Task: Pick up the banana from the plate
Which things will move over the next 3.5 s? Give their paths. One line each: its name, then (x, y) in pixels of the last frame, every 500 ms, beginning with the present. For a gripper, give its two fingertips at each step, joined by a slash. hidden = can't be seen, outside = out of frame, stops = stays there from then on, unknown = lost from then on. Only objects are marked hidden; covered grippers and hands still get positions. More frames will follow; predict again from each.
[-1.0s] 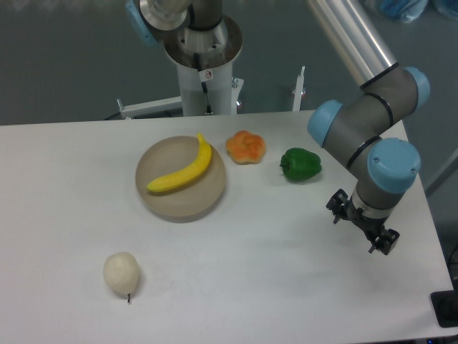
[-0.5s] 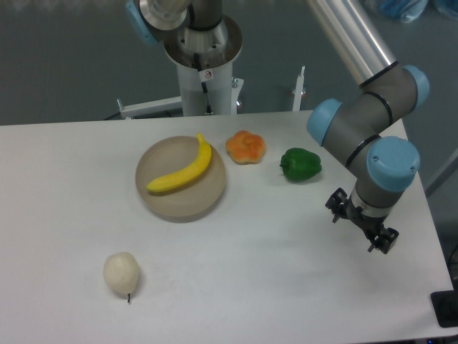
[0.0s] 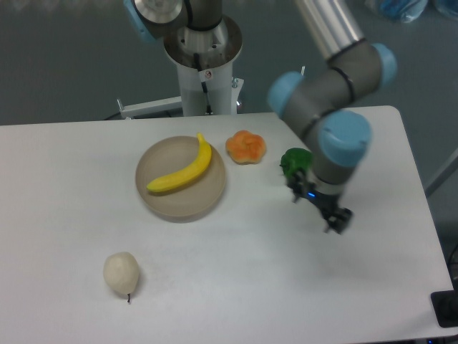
yellow banana: (185, 171) (185, 171) (185, 171) (185, 171) (184, 175) (206, 178) (264, 191) (308, 209)
gripper: (328, 228)/(298, 201) (242, 199)/(215, 174) (196, 200)/(170, 177) (194, 192)/(170, 168) (183, 181)/(183, 181) (197, 179)/(197, 179) (273, 200)/(273, 200) (328, 225)/(328, 225)

